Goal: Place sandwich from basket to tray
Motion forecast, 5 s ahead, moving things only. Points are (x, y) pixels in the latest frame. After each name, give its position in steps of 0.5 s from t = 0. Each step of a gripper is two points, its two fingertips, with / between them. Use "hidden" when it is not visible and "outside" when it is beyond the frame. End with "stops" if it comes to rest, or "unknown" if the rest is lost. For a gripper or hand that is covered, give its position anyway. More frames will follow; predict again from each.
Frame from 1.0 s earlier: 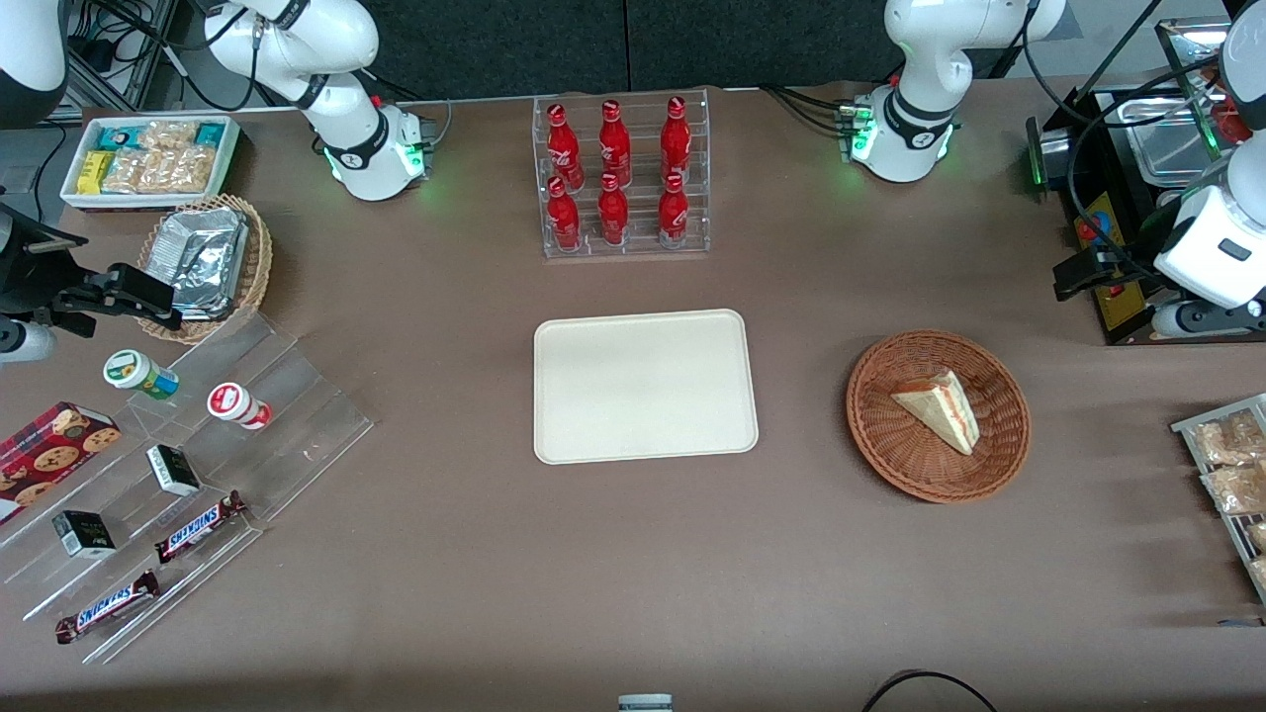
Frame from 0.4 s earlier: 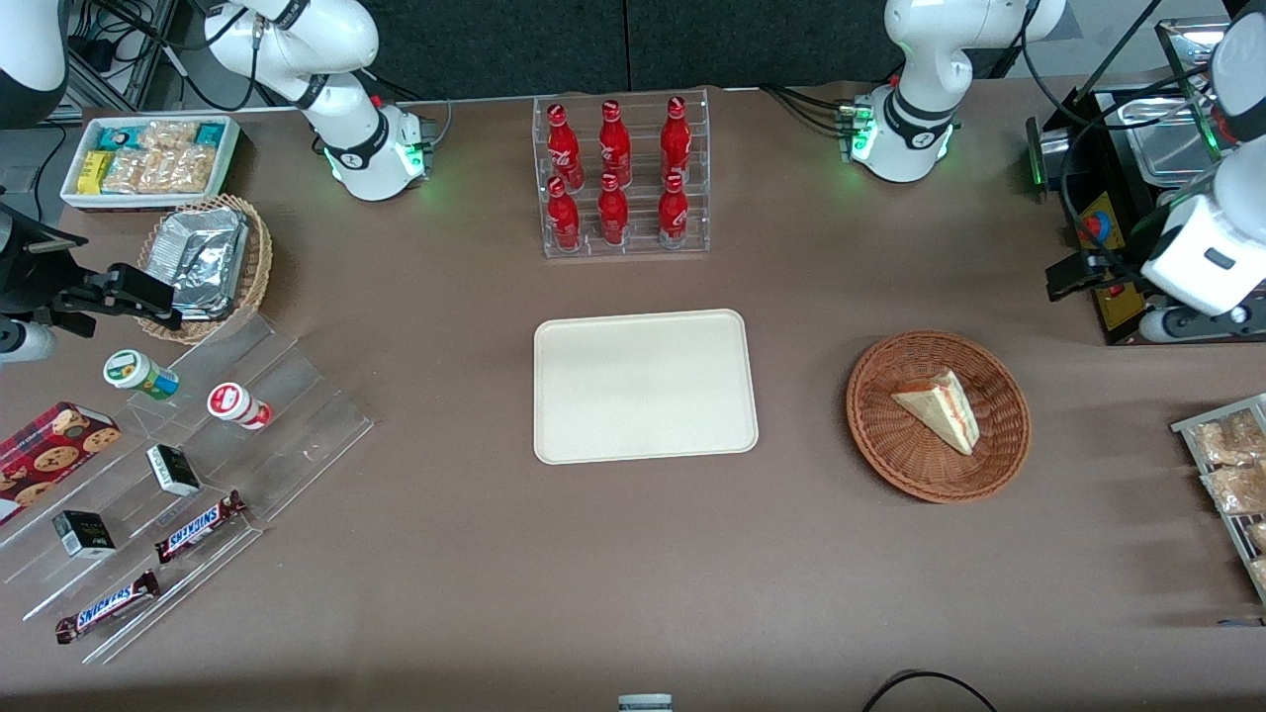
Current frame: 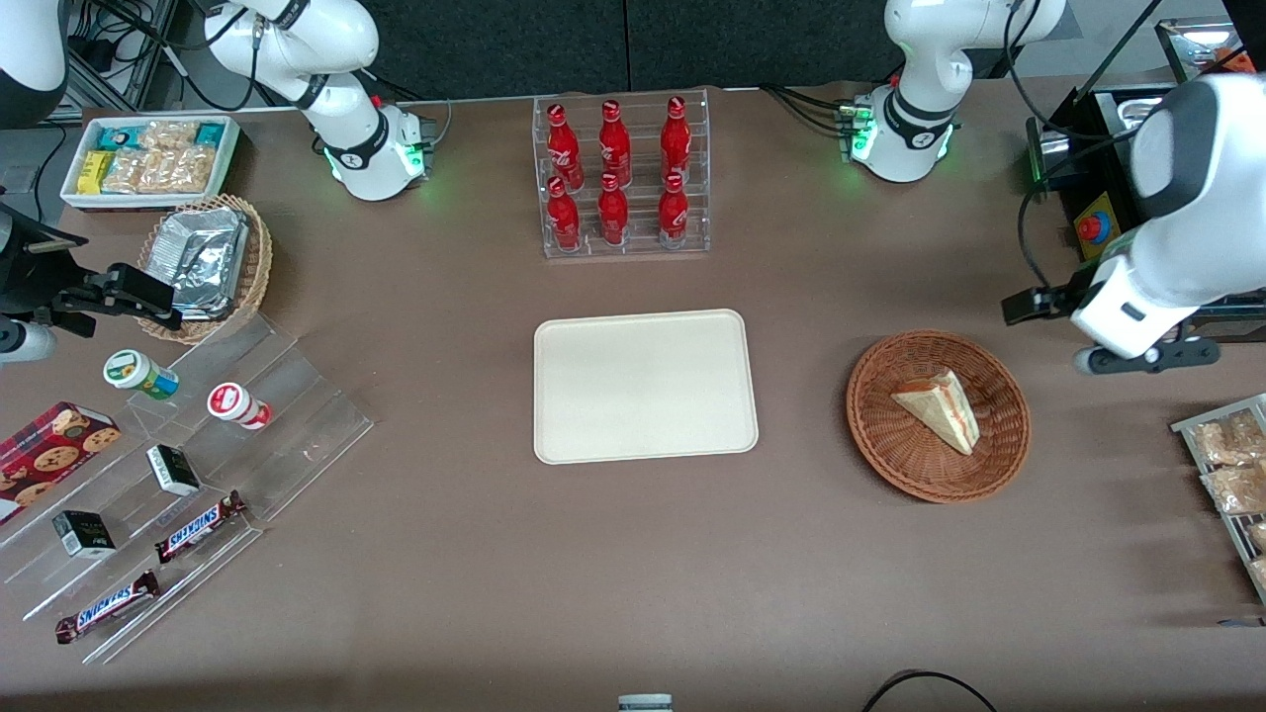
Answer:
triangular sandwich: (942, 409) (942, 409) (942, 409) (942, 409) (942, 409) (942, 409) (943, 409) (944, 407) (896, 403) (796, 394) (708, 392)
gripper: (1010, 319)/(1080, 311) (969, 362)/(1029, 346) (943, 396)/(989, 368) (936, 403)/(977, 371) (925, 403)/(966, 372) (923, 405)/(958, 376) (931, 394)/(943, 384) (941, 389)/(947, 384) (889, 376)/(897, 372) (785, 358)/(794, 355) (696, 353)/(706, 352)

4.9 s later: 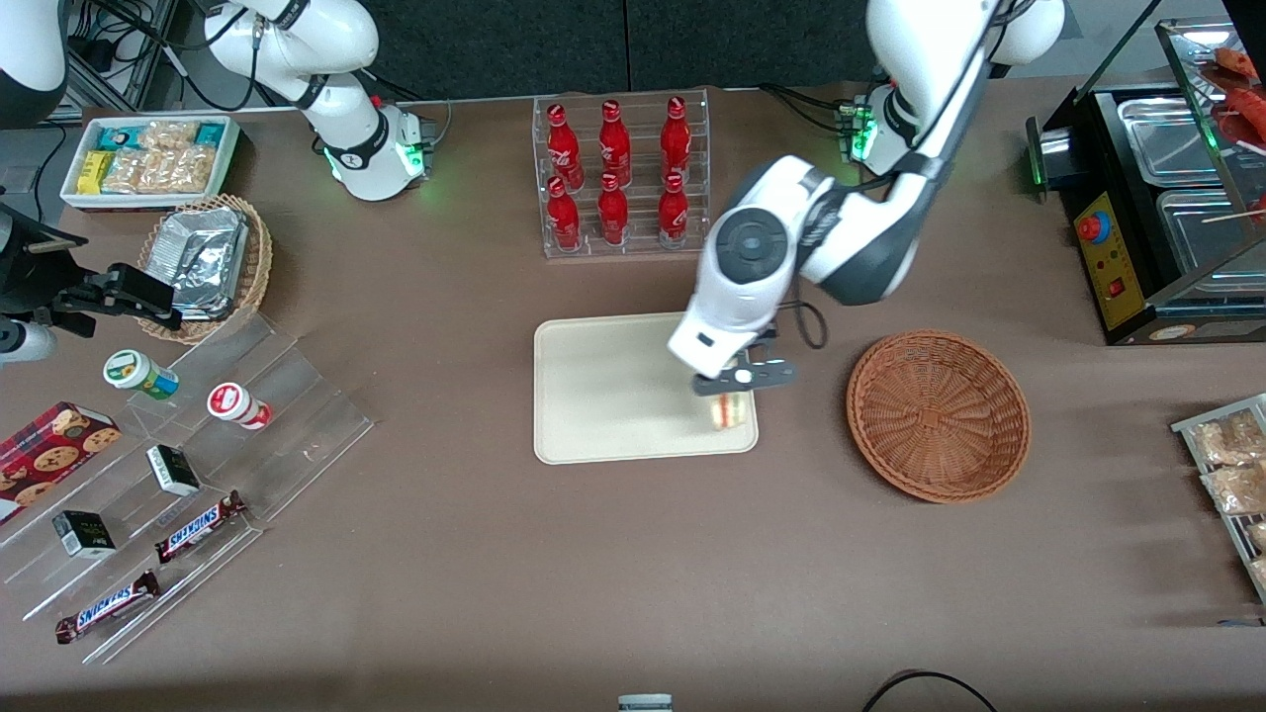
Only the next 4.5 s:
triangular sandwich: (726, 392) (662, 392) (652, 393) (645, 393) stops
gripper: (718, 354)/(727, 352) (655, 357)/(665, 356) (641, 367)/(650, 366) (644, 367)/(652, 367) (644, 360)/(652, 360) (636, 360)/(665, 360) (625, 358)/(677, 358) (675, 381)/(732, 373) (753, 398)/(813, 390) (815, 381)/(878, 377)

